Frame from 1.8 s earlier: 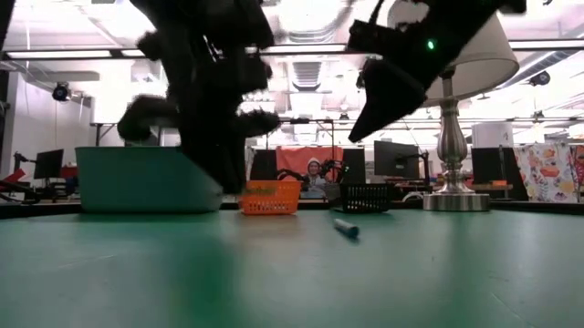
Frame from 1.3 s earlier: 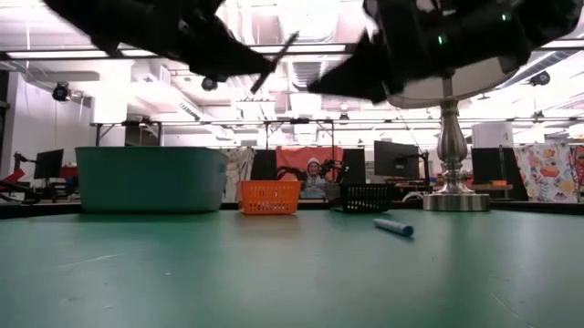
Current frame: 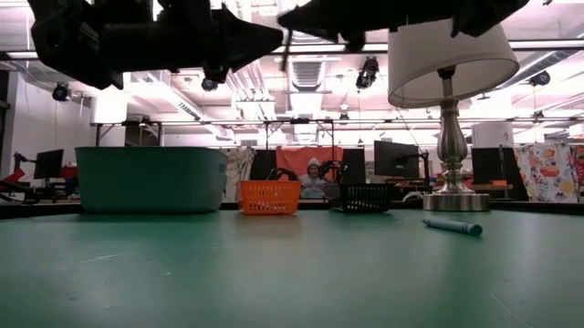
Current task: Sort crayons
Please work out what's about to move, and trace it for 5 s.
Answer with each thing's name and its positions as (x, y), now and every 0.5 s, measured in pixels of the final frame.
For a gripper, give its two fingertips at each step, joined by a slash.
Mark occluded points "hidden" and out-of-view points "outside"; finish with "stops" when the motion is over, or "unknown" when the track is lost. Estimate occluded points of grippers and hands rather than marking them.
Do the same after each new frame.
dark olive crayon: (287, 46) (341, 134) hidden hidden hidden hidden hidden hidden hidden hidden hidden
blue crayon: (453, 227) (454, 227) (451, 227) (451, 227) (452, 227) (454, 227) (491, 227) (439, 216) (339, 189) (259, 168) hidden
robot's left gripper: (280, 38)/(281, 33) (261, 52)/(267, 45) (260, 53)/(267, 49) (253, 27)/(260, 20) (234, 9)/outside (232, 2)/outside (232, 0)/outside outside outside outside (162, 22)/(149, 7)
robot's right gripper: (280, 23)/(281, 23) (342, 136)/(343, 136) (337, 146)/(346, 145) (310, 124)/(318, 130) (424, 176)/(434, 178) (444, 223)/(457, 220) (433, 233)/(440, 231) (386, 203)/(386, 203) (247, 110)/(247, 110) (254, 147)/(259, 148) (259, 106)/(263, 109)

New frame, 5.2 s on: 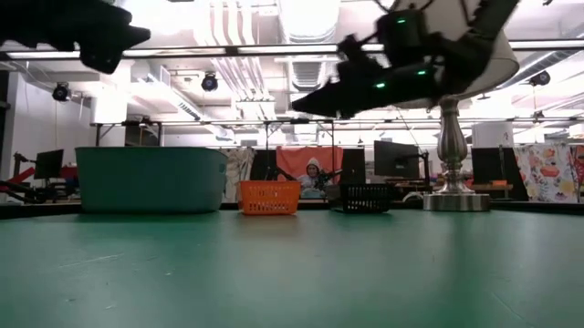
robot's left gripper: (149, 31)/(135, 16) (131, 45)/(116, 32) (132, 51)/(124, 43) (137, 64)/(134, 57) (138, 71)/(135, 64) stops
robot's right gripper: (288, 106)/(291, 108) (361, 83)/(360, 86) (409, 76)/(407, 79) (440, 24)/(435, 27) (453, 14)/(450, 18) (443, 33)/(440, 39) (451, 62)/(448, 66) (466, 91)/(460, 90) (463, 96)/(458, 95) stops

